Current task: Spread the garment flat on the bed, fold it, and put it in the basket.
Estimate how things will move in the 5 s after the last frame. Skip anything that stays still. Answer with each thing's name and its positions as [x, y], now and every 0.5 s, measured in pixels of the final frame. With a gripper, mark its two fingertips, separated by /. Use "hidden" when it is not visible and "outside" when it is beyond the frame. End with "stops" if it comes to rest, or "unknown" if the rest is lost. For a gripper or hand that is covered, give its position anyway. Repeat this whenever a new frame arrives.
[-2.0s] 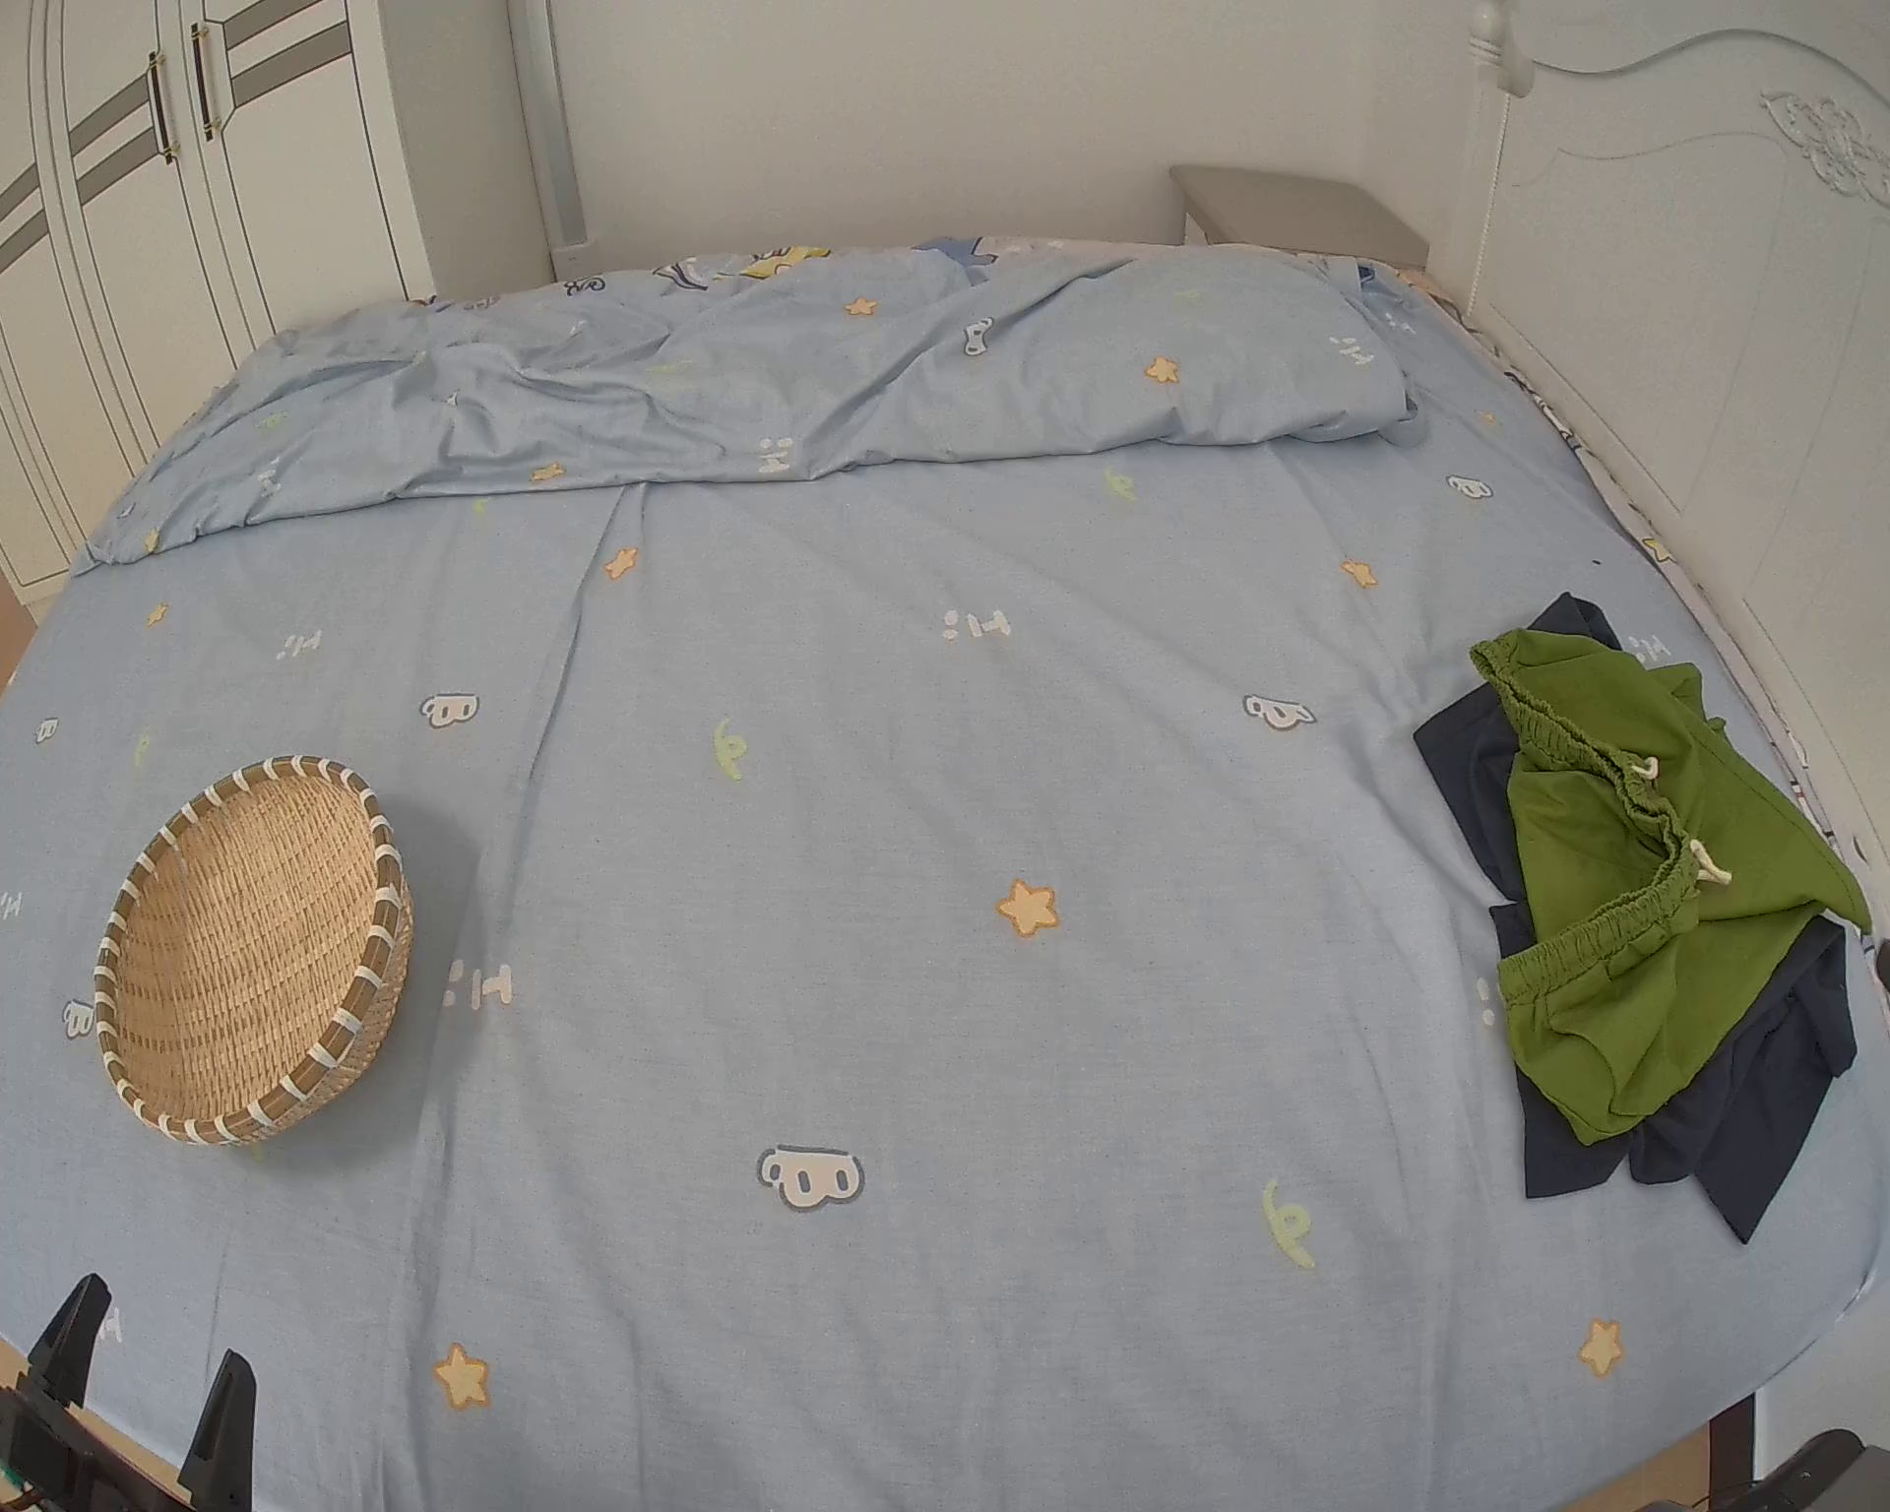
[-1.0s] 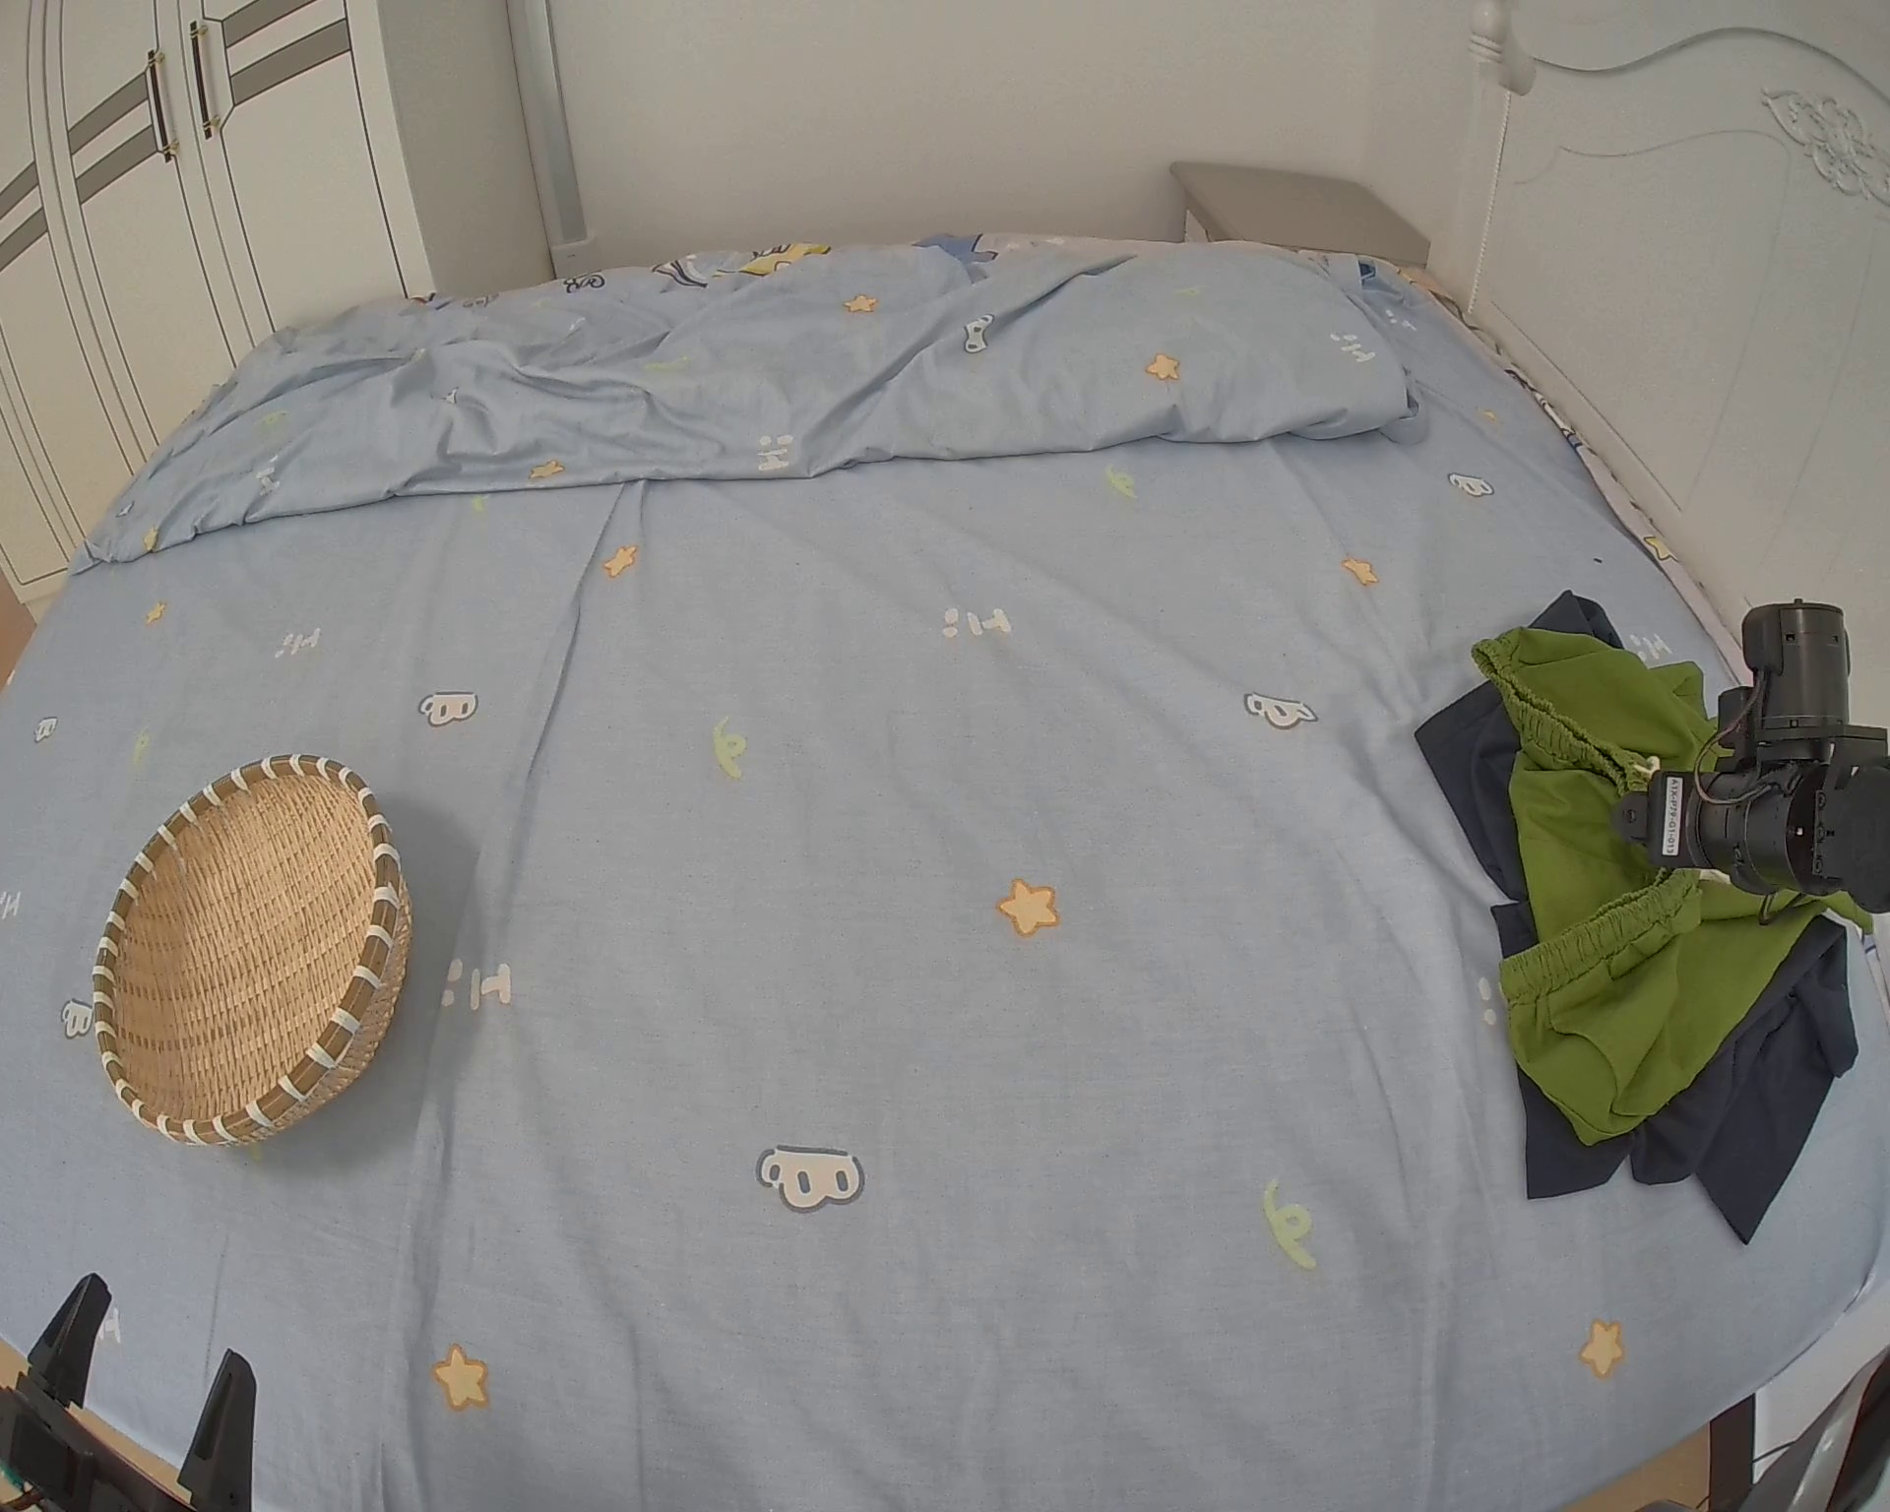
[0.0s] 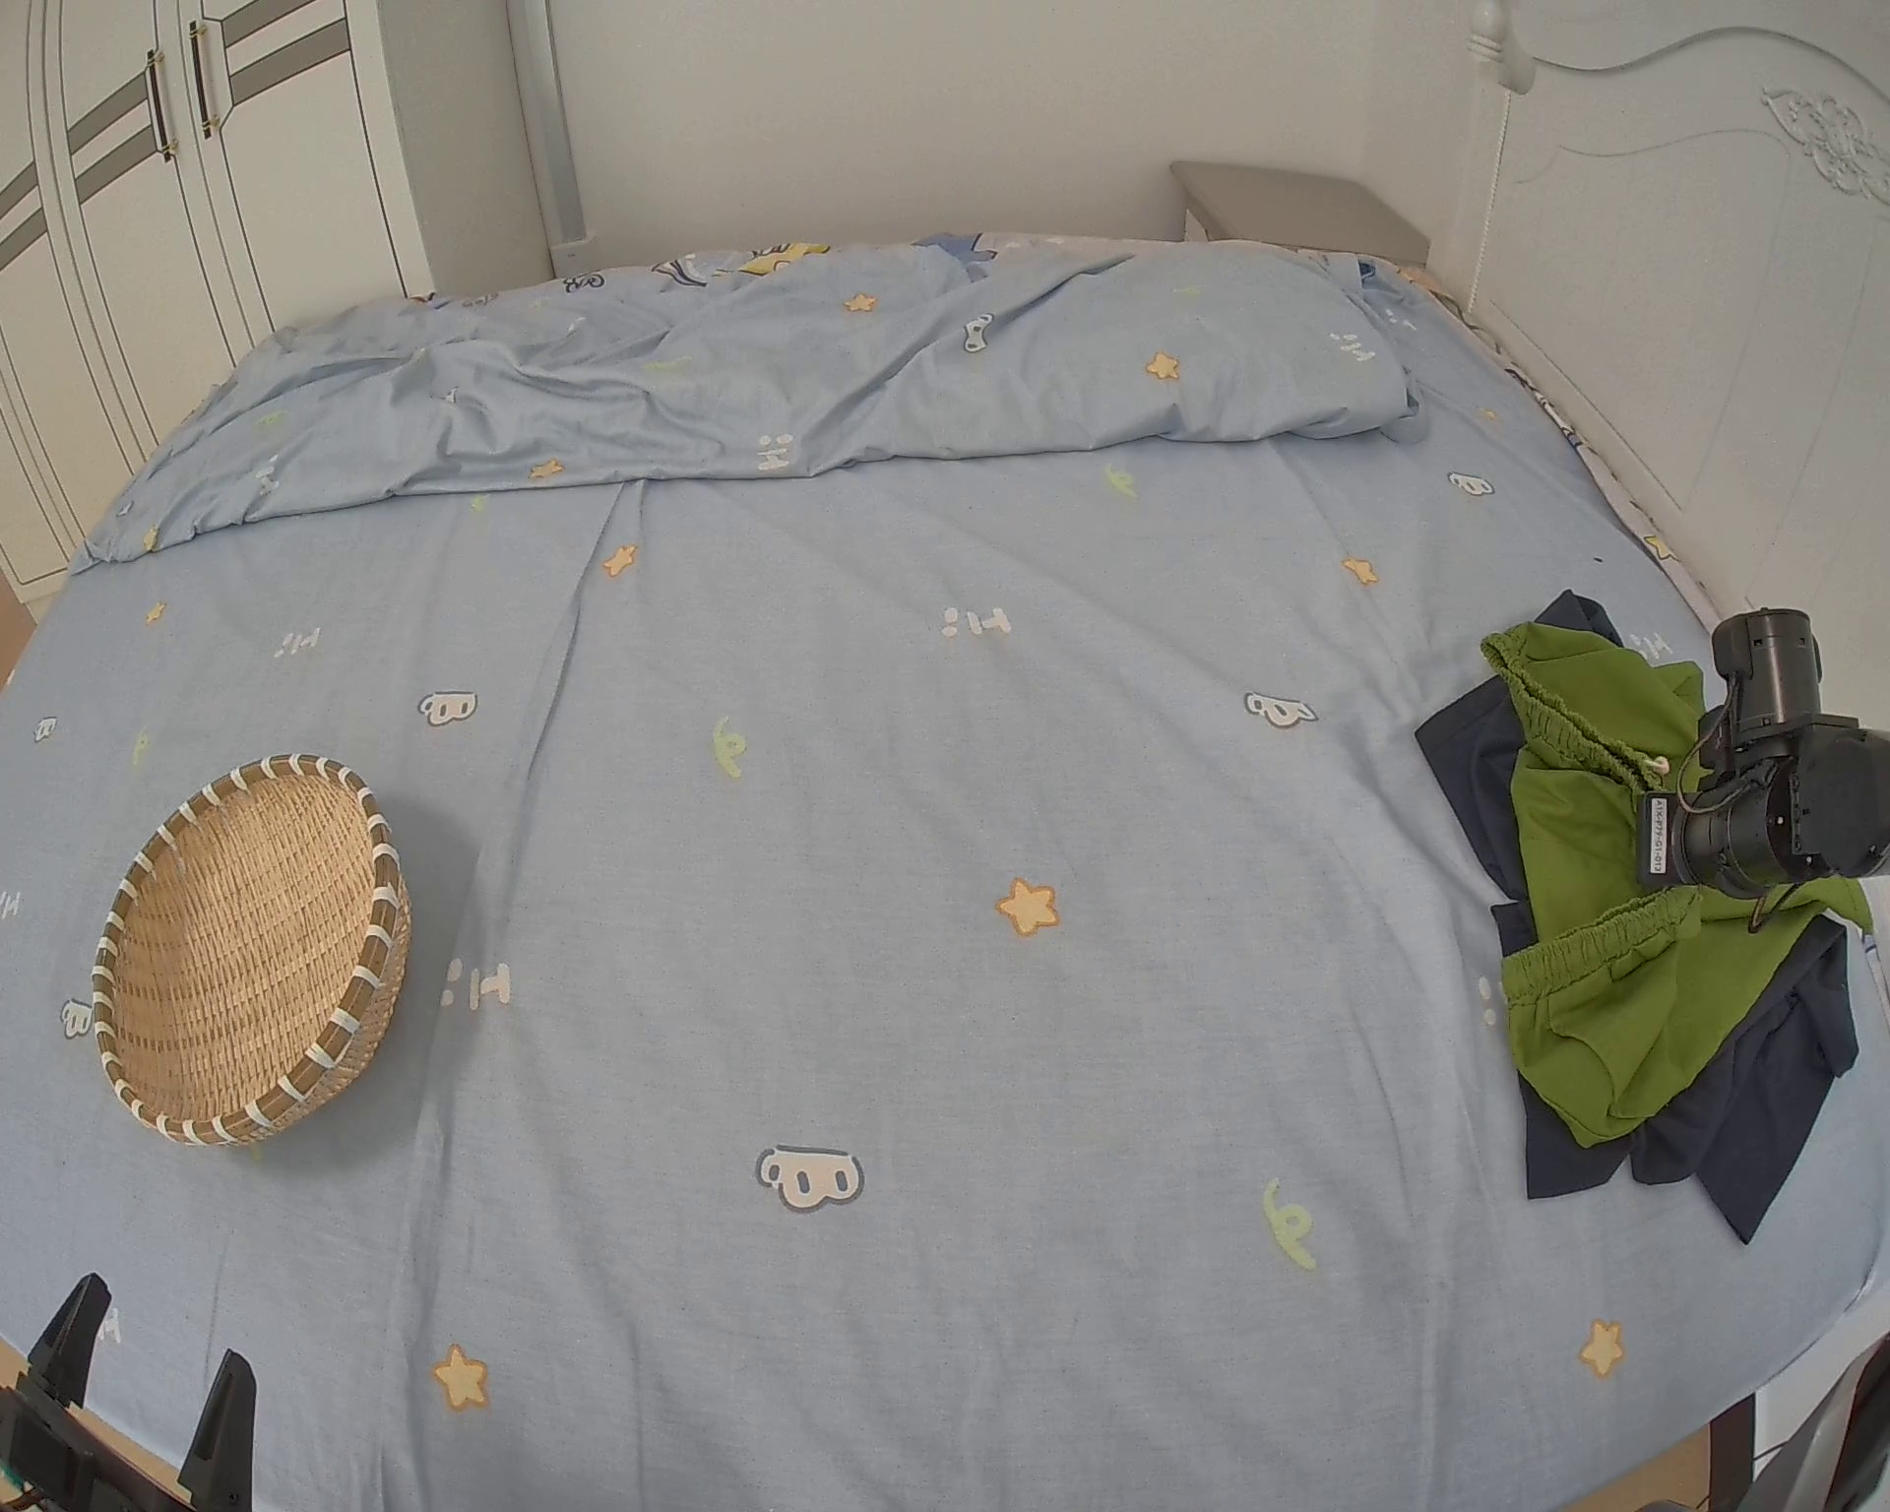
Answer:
green drawstring shorts: [1651, 880] [1638, 869] [1541, 873] [1346, 921] [1182, 980] [1078, 1014] [1063, 1008] stops
robot's left gripper: [94, 1269]/[227, 1349] [94, 1269]/[227, 1349] [94, 1269]/[227, 1349] [94, 1270]/[228, 1349] [94, 1269]/[228, 1349] [94, 1269]/[230, 1351] outside/[106, 1290] [243, 1103]/[299, 1163] [501, 1066]/[559, 1056] [634, 1129]/[684, 1106] [654, 1152]/[704, 1128]
robot's right gripper: [1652, 850]/[1665, 849] [1558, 776]/[1572, 781] [1379, 734]/[1395, 740] [974, 657]/[998, 665] [740, 689]/[829, 713] [674, 813]/[873, 833] [733, 840]/[930, 861] [1060, 851]/[1217, 895] [1345, 834]/[1436, 897] [1437, 831]/[1505, 897] [1448, 830]/[1514, 896]

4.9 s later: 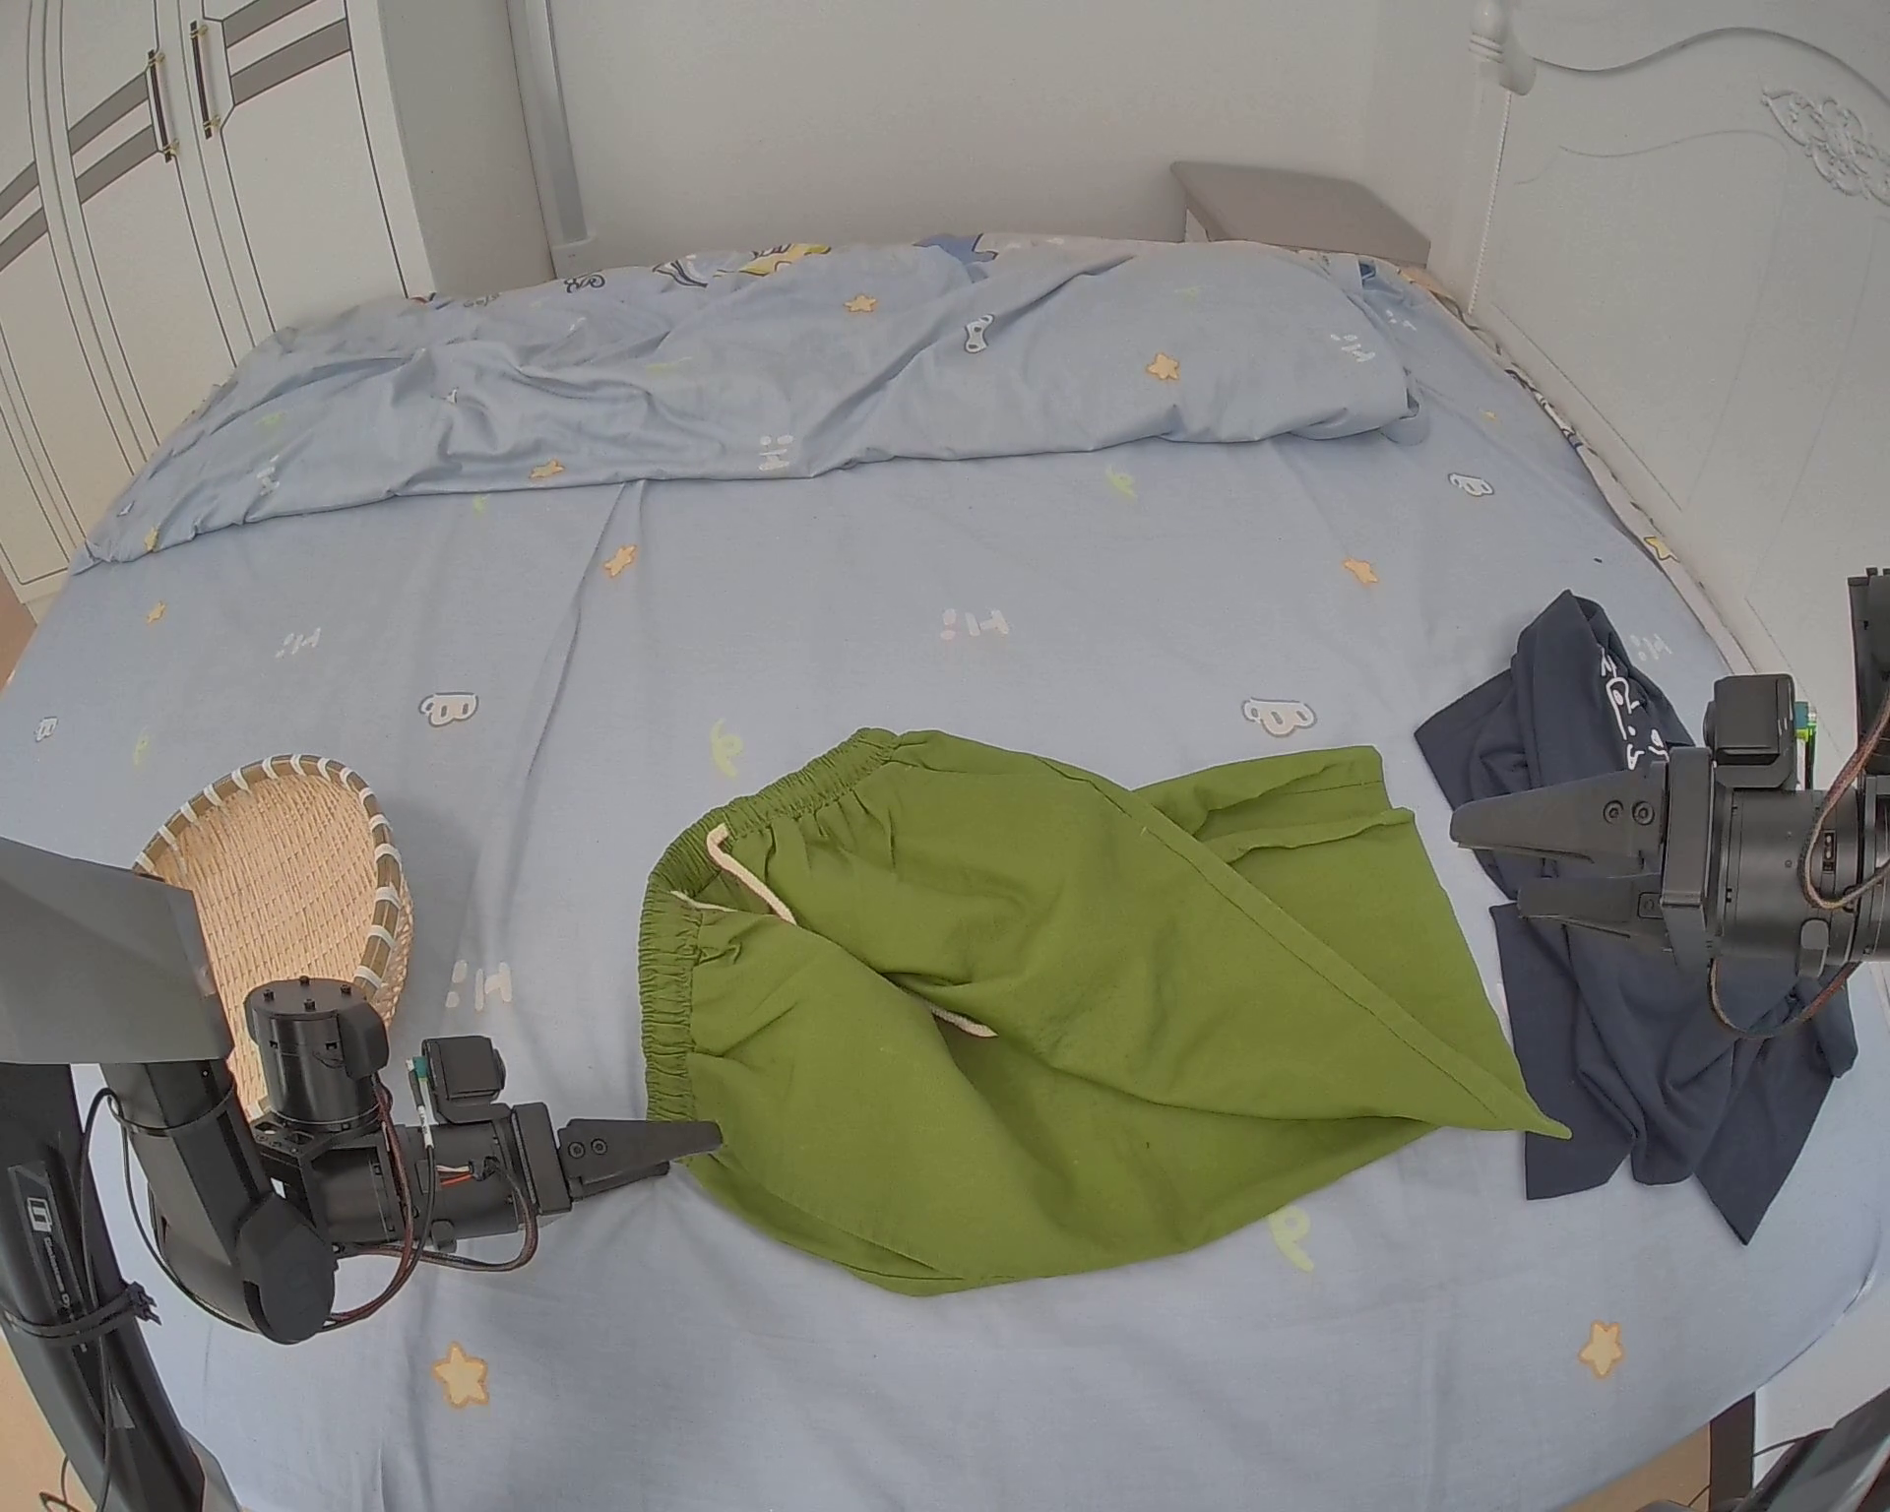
green drawstring shorts: [1051, 1004] [1051, 1004] [1051, 1004] [1028, 1010] [1001, 1007] [997, 1007] [992, 1007] [989, 1024] [989, 1067] [989, 1141] [991, 1216]
robot's left gripper: [652, 1160]/[703, 1135] [674, 1140]/[720, 1112] [687, 1147]/[691, 1143] [610, 1196]/[614, 1191] [550, 1173]/[554, 1167] [532, 1160]/[534, 1154] [532, 1156]/[534, 1150] [532, 1153]/[534, 1147] [522, 1185]/[524, 1177] [485, 1310]/[488, 1304] [475, 1393]/[480, 1390]
robot's right gripper: [1448, 830]/[1513, 896] [1448, 832]/[1513, 897] [1448, 832]/[1513, 898] [1444, 989]/[1518, 1023] [1425, 1202]/[1511, 1183] [1389, 1170]/[1470, 1147] [1374, 1153]/[1454, 1130] [1411, 1146]/[1421, 1143] [1431, 1158]/[1440, 1155] [1482, 1241]/[1490, 1237] [1463, 1379]/[1472, 1374]

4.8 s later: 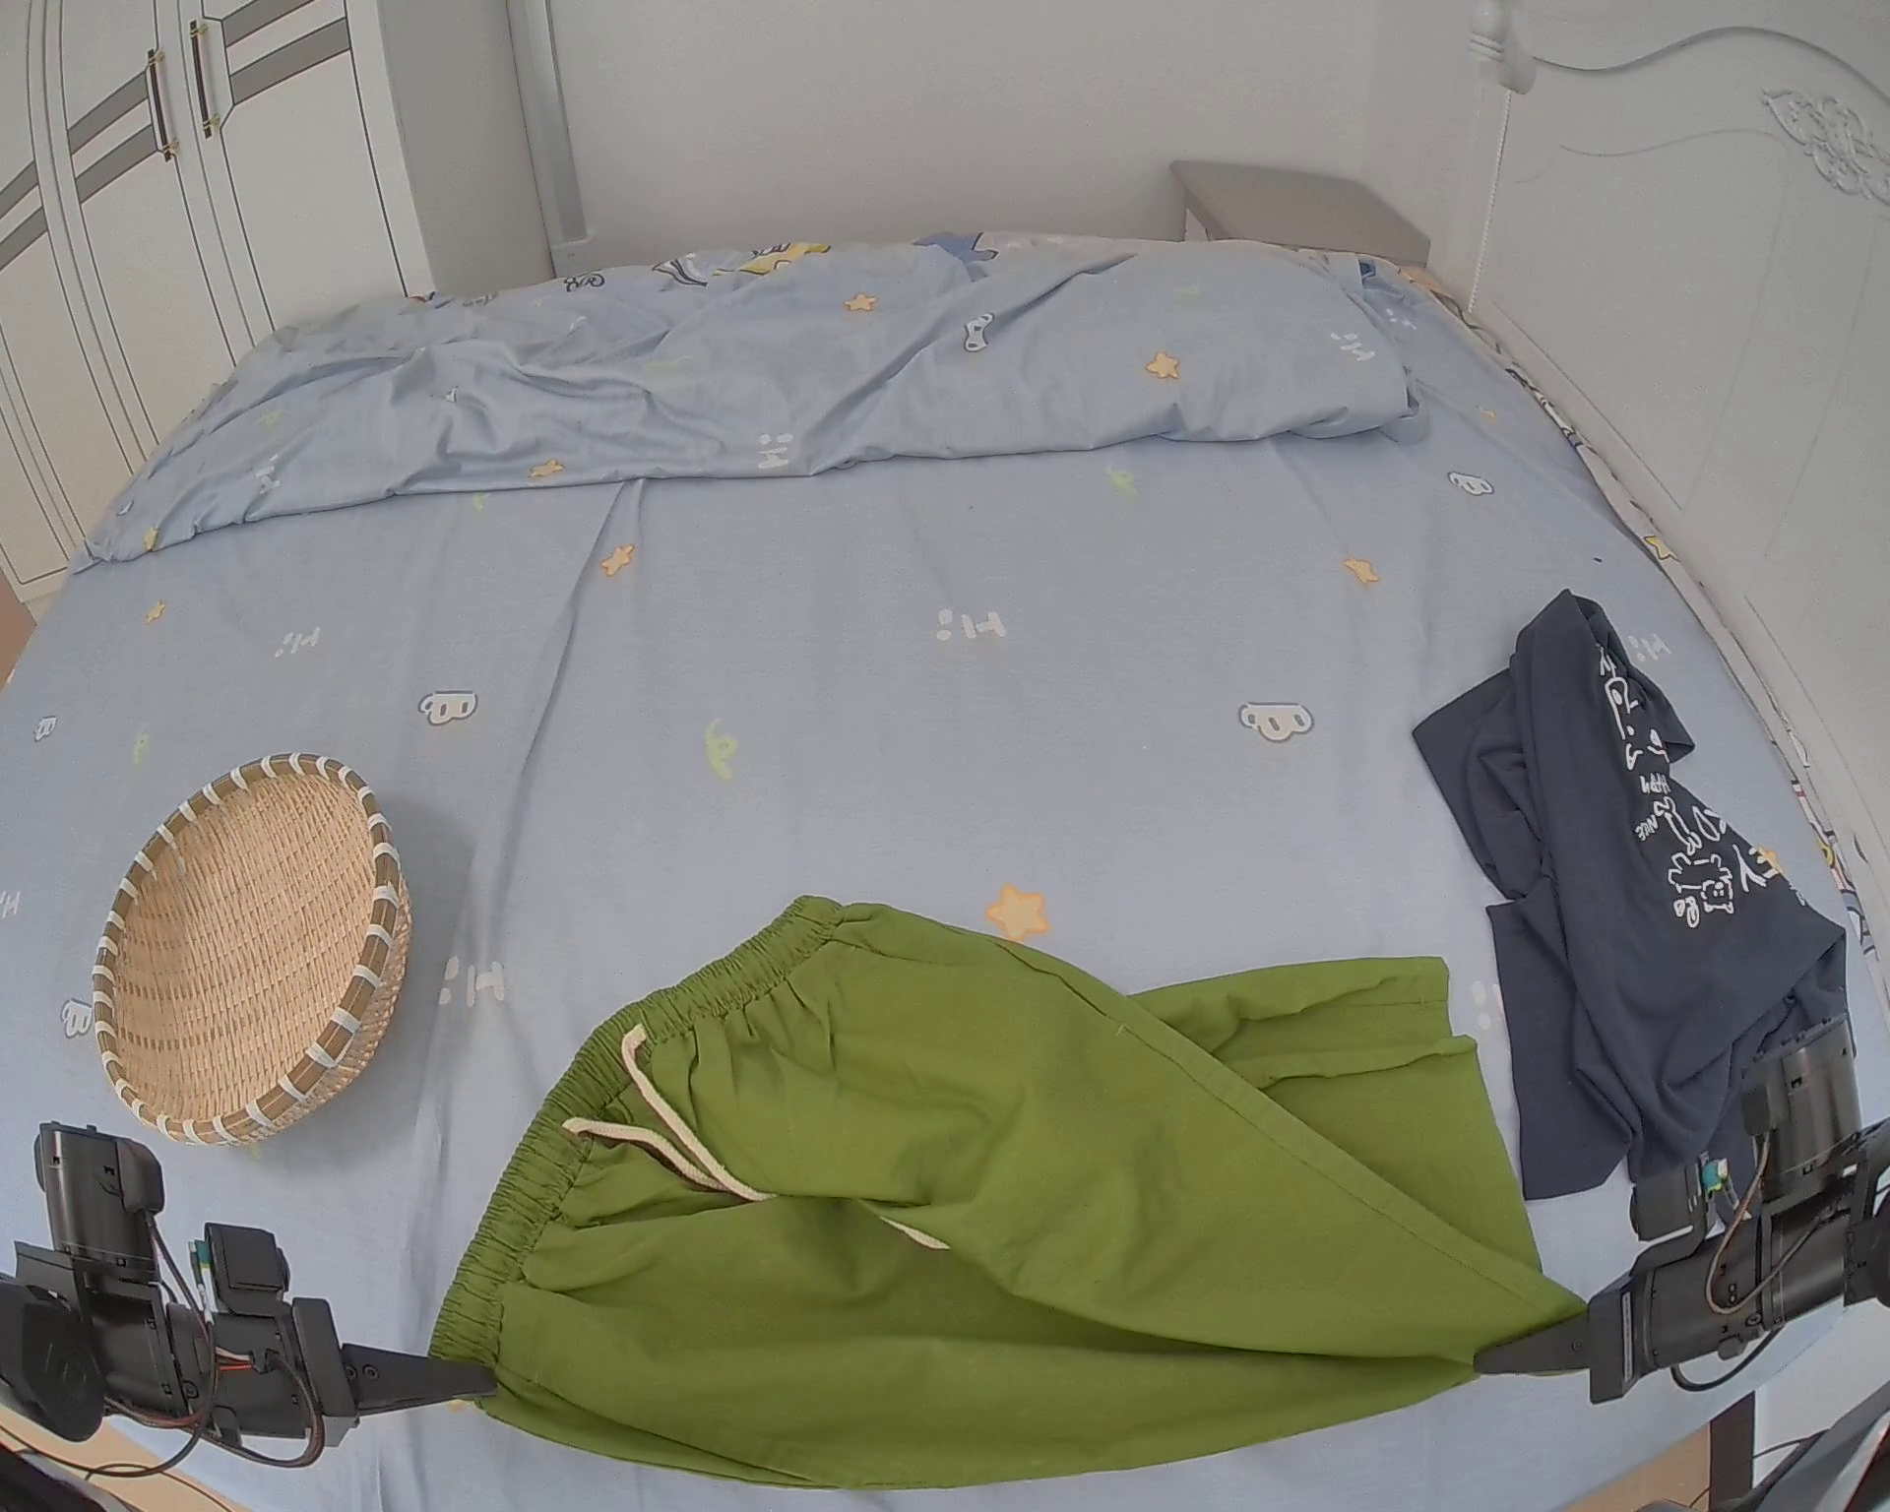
green drawstring shorts: [989, 1214] [995, 1219] [1000, 1224] [1001, 1225] [1001, 1225] [1001, 1225] [1001, 1223] [986, 1204] [971, 1187] stops
robot's left gripper: [473, 1368]/[478, 1364] [458, 1409]/[506, 1395] [416, 1298]/[463, 1254] [420, 939]/[486, 869] [656, 823]/[747, 757] [742, 914]/[842, 864] [787, 935]/[842, 909] [797, 915]/[807, 910] [708, 824]/[718, 818] stops
robot's right gripper: [1472, 1358]/[1480, 1353] [1418, 1410]/[1480, 1368] [1443, 1380]/[1526, 1327] [1550, 1098]/[1628, 1066] [1584, 960]/[1660, 939] [1576, 967]/[1652, 943] [1574, 969]/[1650, 945] [1573, 970]/[1649, 946] [1548, 1065]/[1627, 1037] [1500, 1273]/[1582, 1232] [1456, 1277]/[1538, 1253]

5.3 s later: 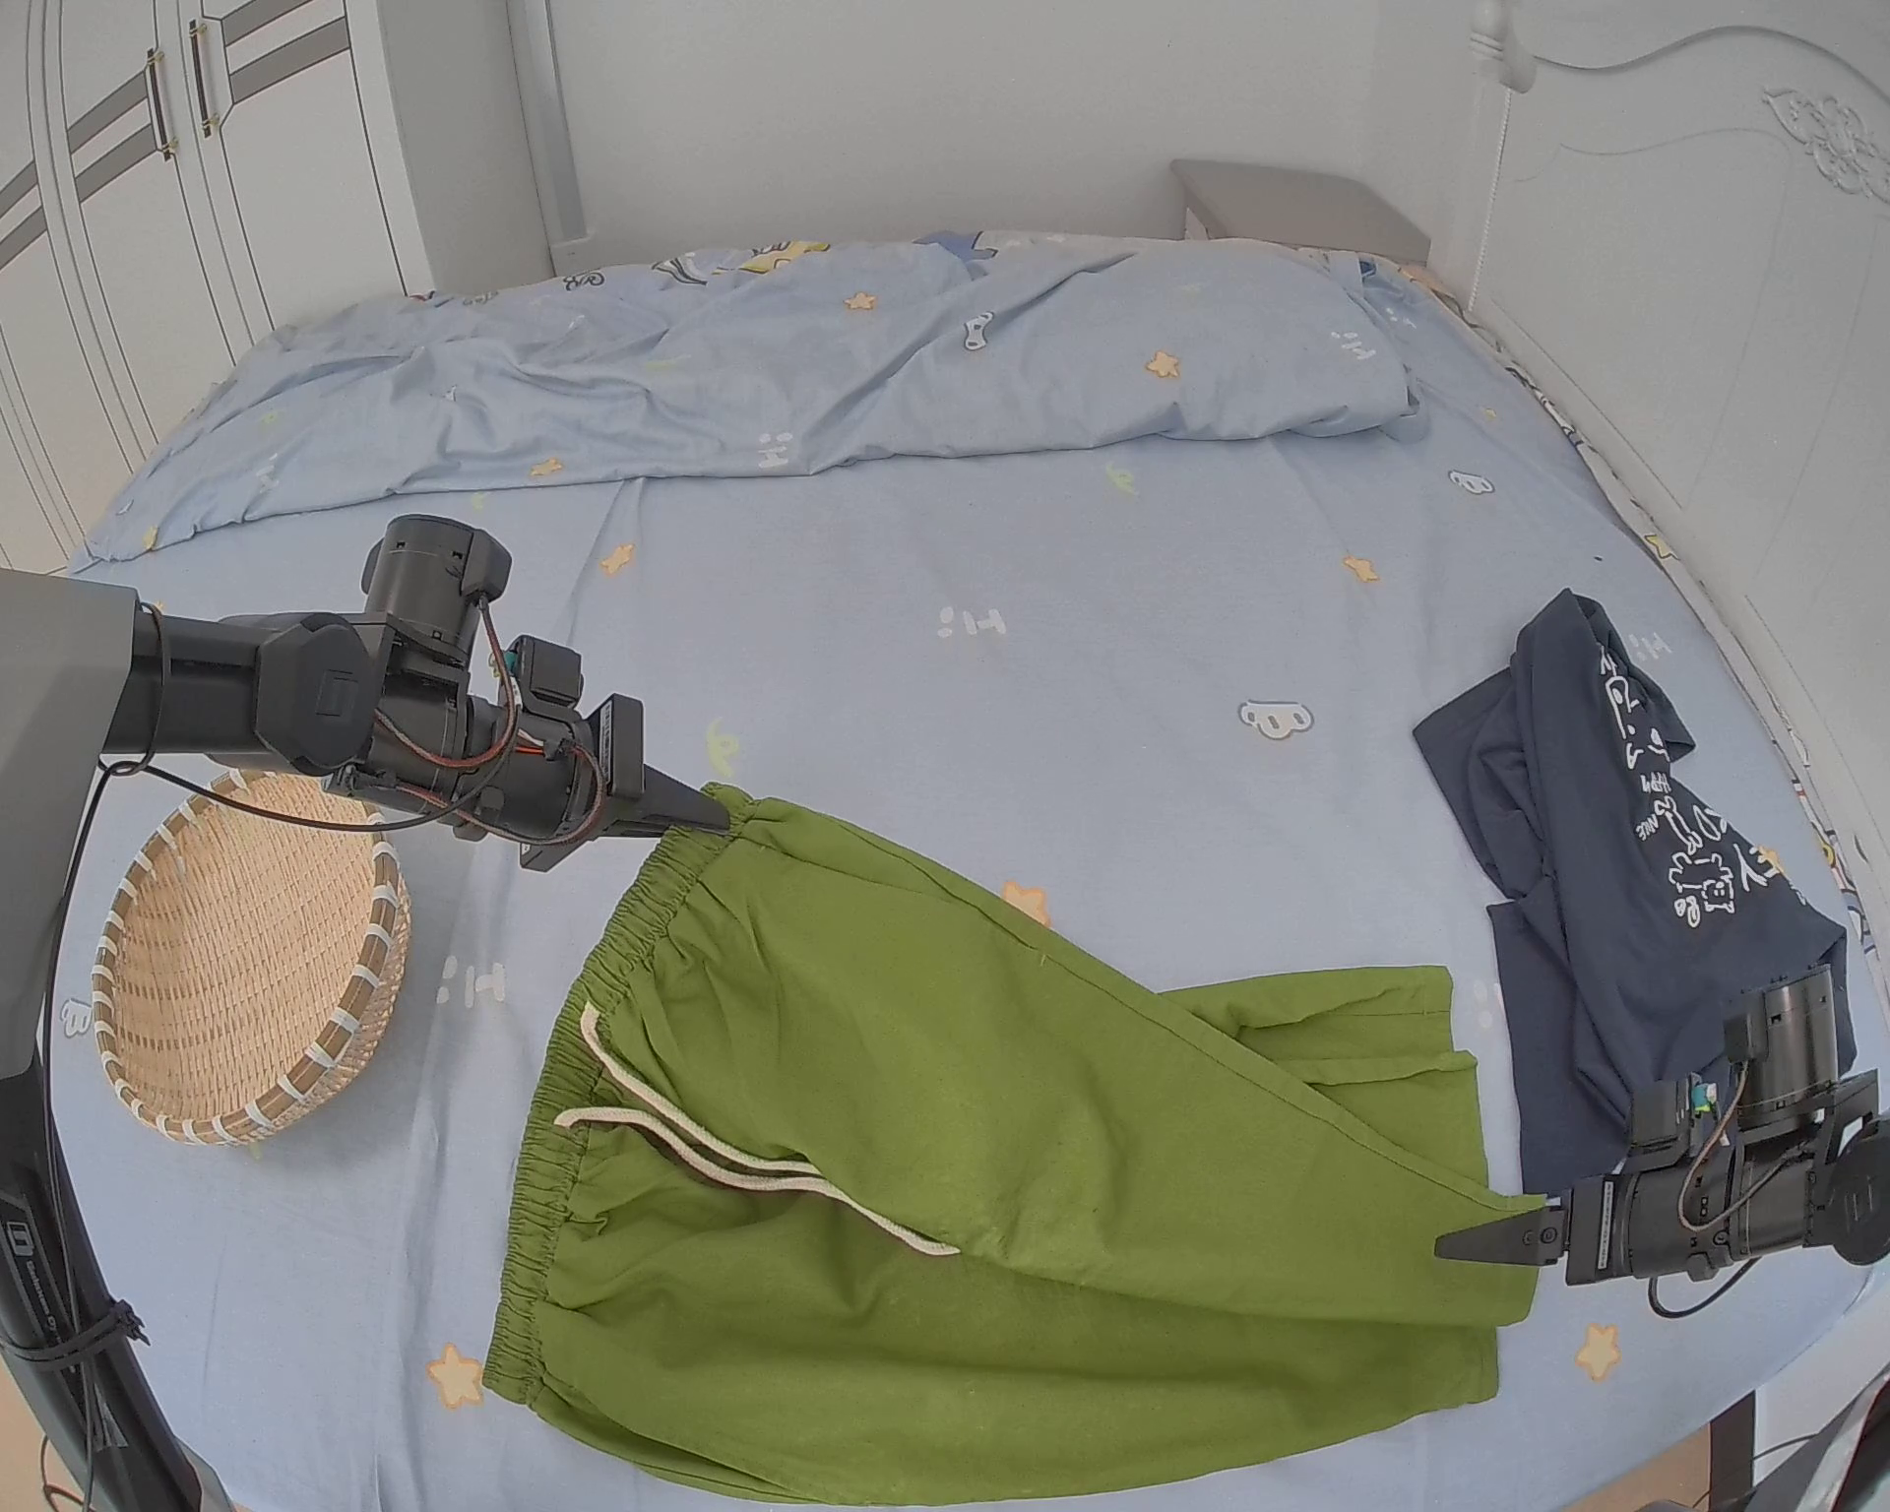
green drawstring shorts: [966, 1181] [966, 1181] [972, 1166] [979, 1152] [1009, 1090] [1011, 1028] [1007, 1018] [1008, 1028] [1009, 1044] stops
robot's left gripper: [704, 814]/[713, 808] [704, 813]/[713, 807] [704, 814]/[713, 808] [670, 796]/[679, 789] [596, 733]/[604, 726] [550, 671]/[558, 664] [547, 670]/[554, 664] [556, 691]/[564, 685] [540, 703]/[619, 651] [549, 742]/[629, 675] [515, 1018]/[596, 947]
robot's right gripper: [1431, 1249]/[1512, 1240] [1445, 1219]/[1523, 1218] [1490, 1212]/[1496, 1212] [1513, 1066]/[1518, 1067] [1498, 747]/[1504, 749] [1401, 564]/[1407, 567] [1322, 550]/[1328, 553] [1311, 587]/[1317, 589] [1292, 592]/[1358, 614] [1314, 611]/[1408, 648] [1386, 840]/[1482, 876]

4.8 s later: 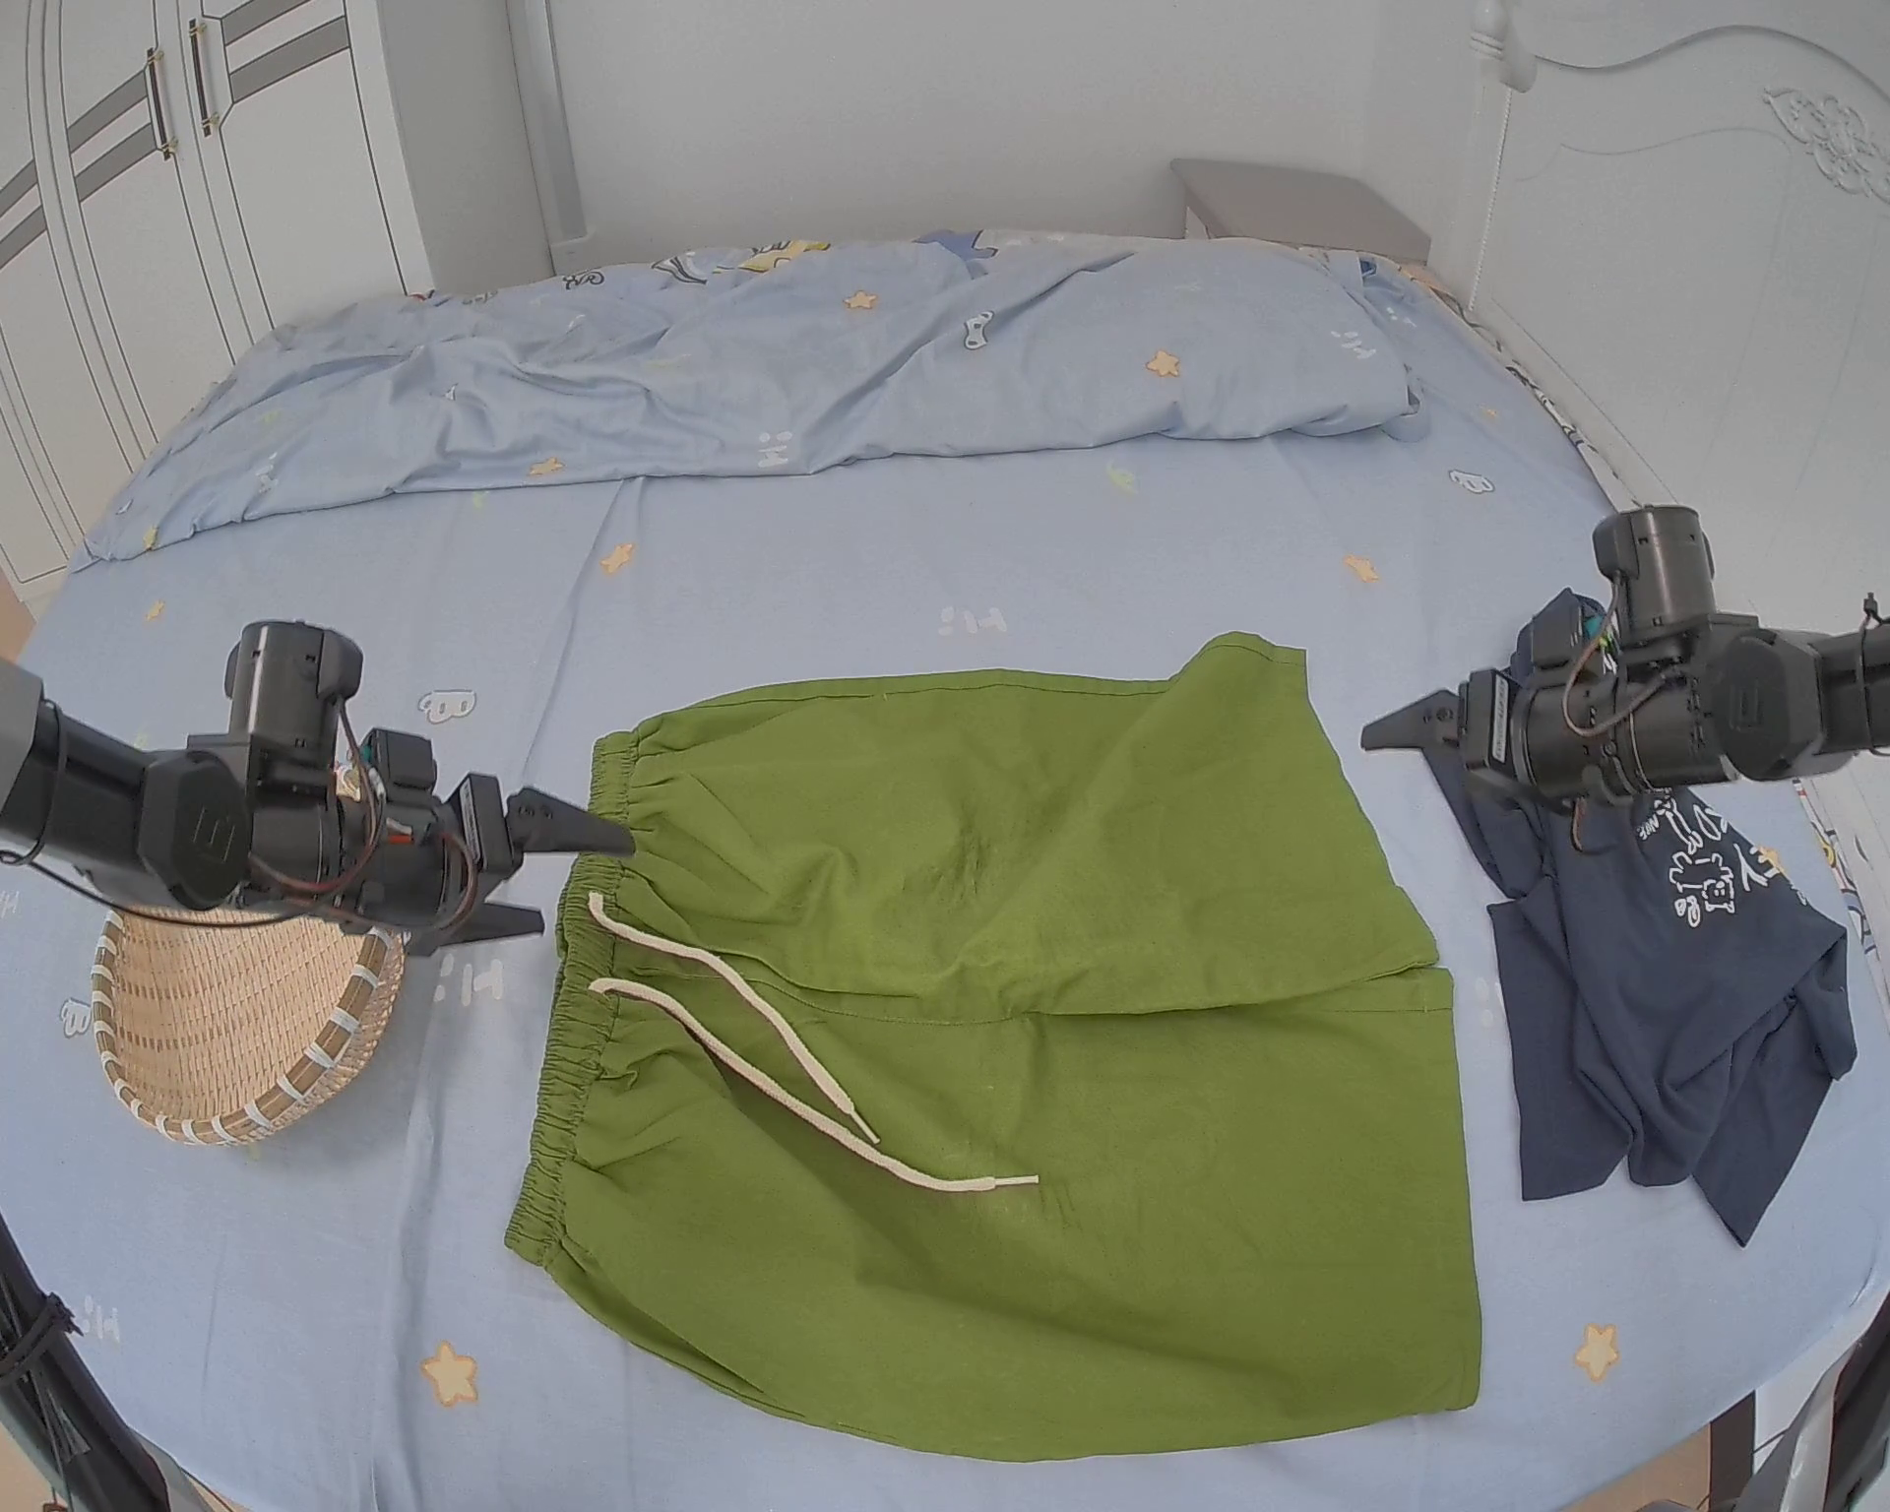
green drawstring shorts: [1007, 1051] [1007, 1051] [1007, 1051] [1007, 1051] [1001, 1056] [991, 1064] [986, 1071] [981, 1078] [981, 1078] [981, 1078] [983, 1099]
robot's left gripper: [534, 906]/[617, 833] [496, 1186]/[570, 1131] [514, 1222]/[586, 1188] [519, 1249]/[586, 1216] [543, 1265]/[550, 1261] [503, 1332]/[509, 1328] [487, 1346]/[493, 1343] stops
robot's right gripper: [1357, 743]/[1453, 780] [1414, 951]/[1507, 980] [1436, 965]/[1525, 988] [1439, 959]/[1527, 983] [1436, 988]/[1525, 1008] [1433, 1207]/[1525, 1204] [1426, 1404]/[1515, 1375] [1369, 1395]/[1452, 1365] [1344, 1444]/[1411, 1415] [1334, 1454]/[1397, 1422] [1375, 1439]/[1381, 1437]

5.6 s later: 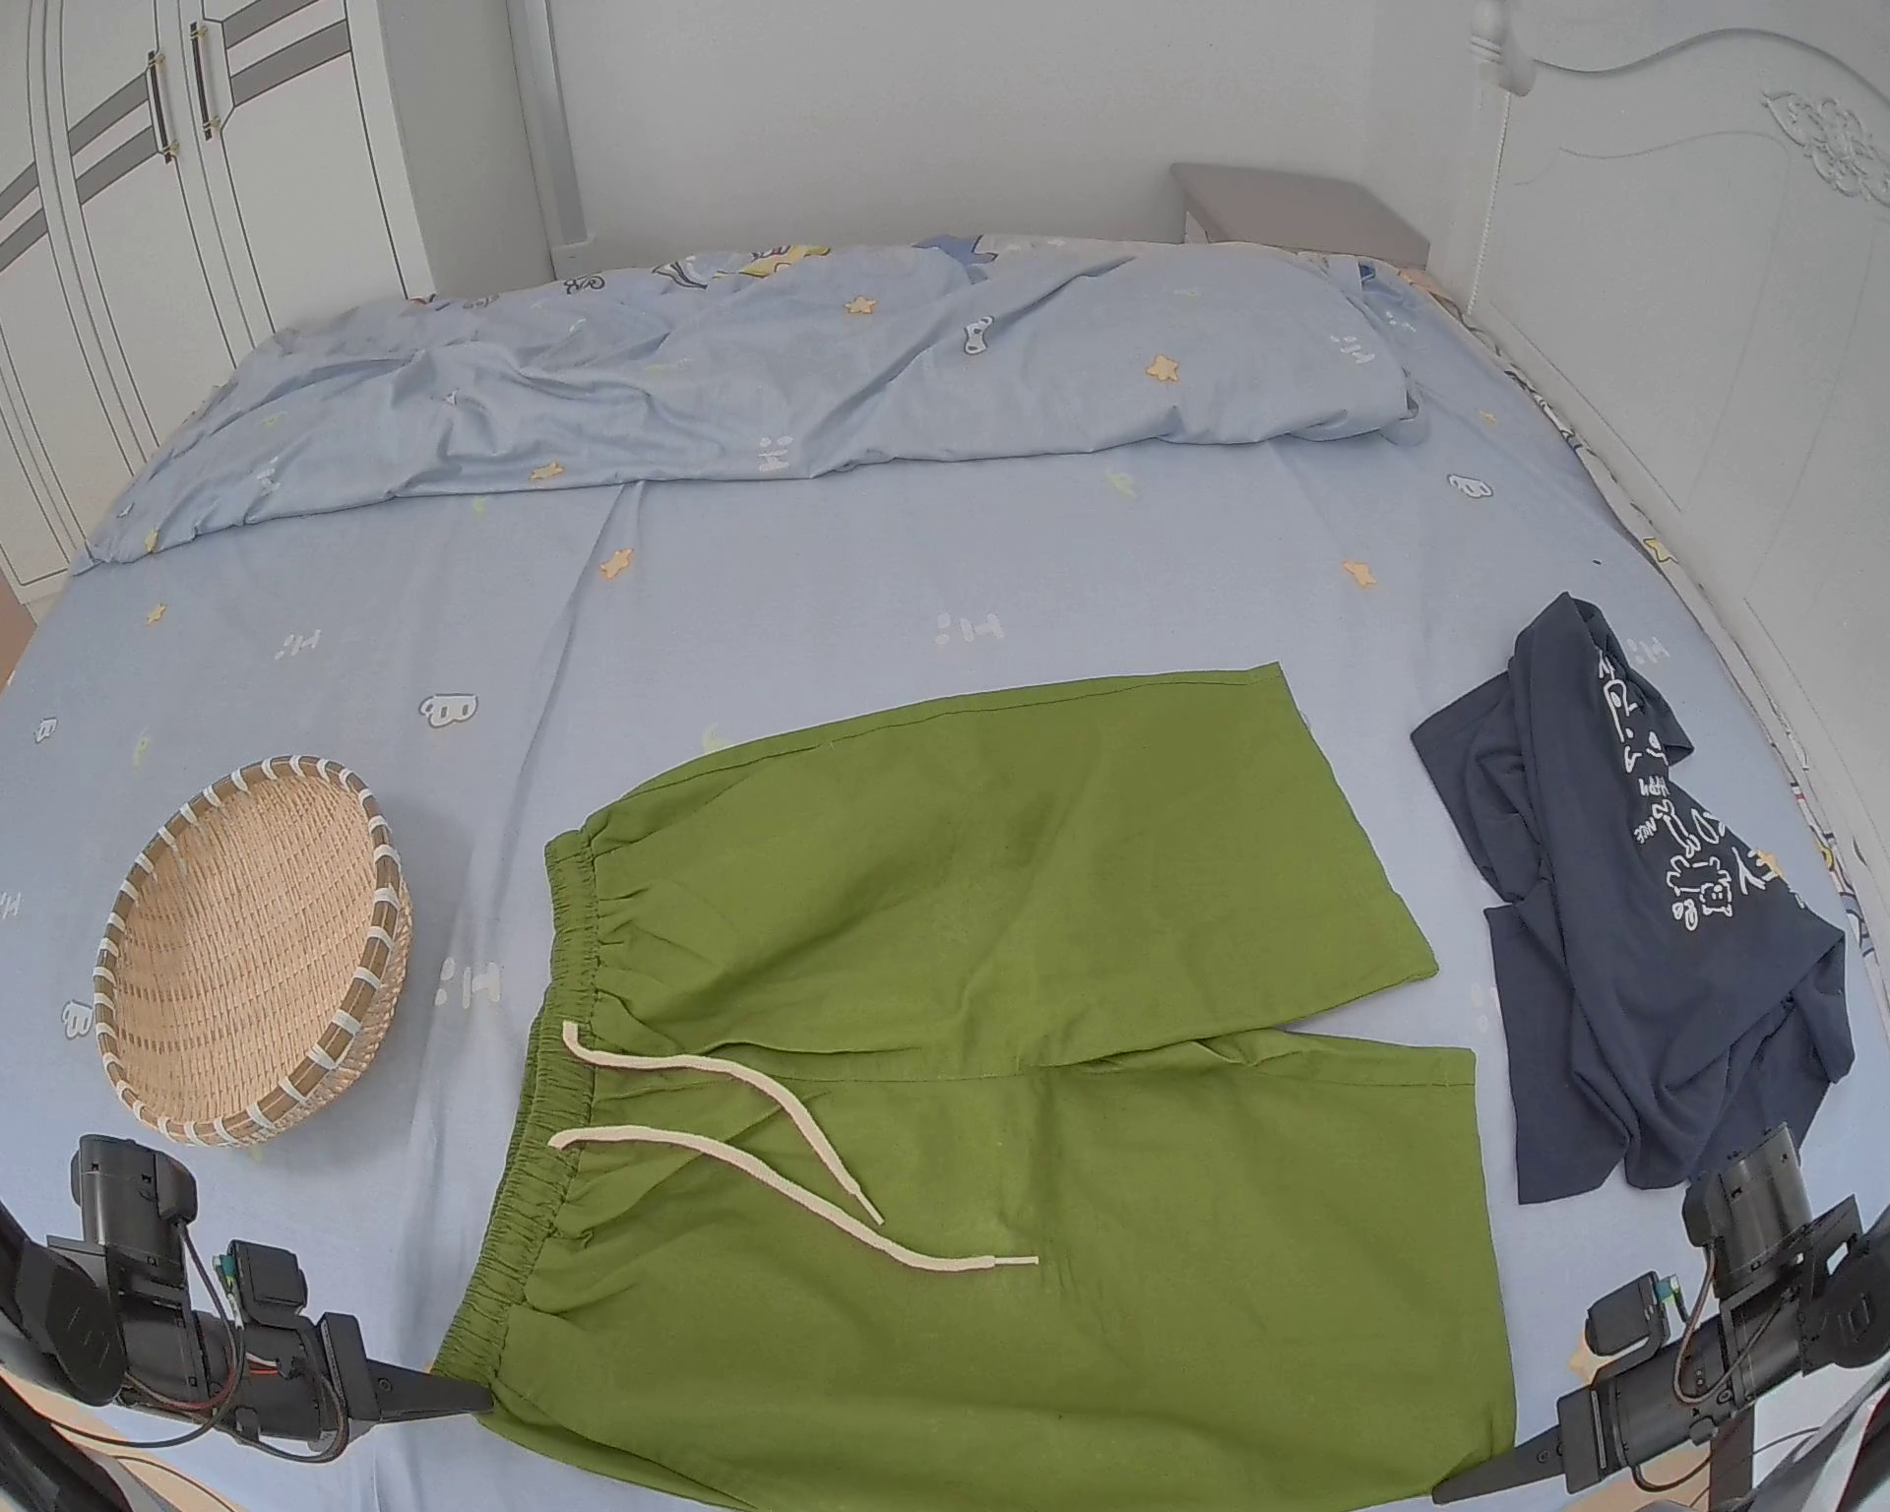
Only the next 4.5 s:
green drawstring shorts: [986, 1125] [988, 1100] [989, 1075] [986, 957] [1000, 910] [1004, 887] [1000, 879] [995, 877] [990, 895] [983, 918]
robot's left gripper: [471, 1390]/[477, 1387] [459, 1428]/[465, 1424] [423, 1269]/[428, 1262] [422, 973]/[427, 961] [448, 905]/[454, 892] [447, 882]/[452, 869] [451, 861]/[458, 848] [465, 833]/[471, 820] [482, 839]/[487, 826] [469, 885]/[528, 762]
robot's right gripper: [1427, 1496]/[1432, 1493] outside/[1476, 1510] [1532, 1207]/[1536, 1207] [1511, 834]/[1516, 840] [1430, 693]/[1436, 701] [1370, 603]/[1378, 612] [1329, 583]/[1336, 591] [1316, 594]/[1323, 600] [1312, 622]/[1318, 628] [1253, 644]/[1323, 700]

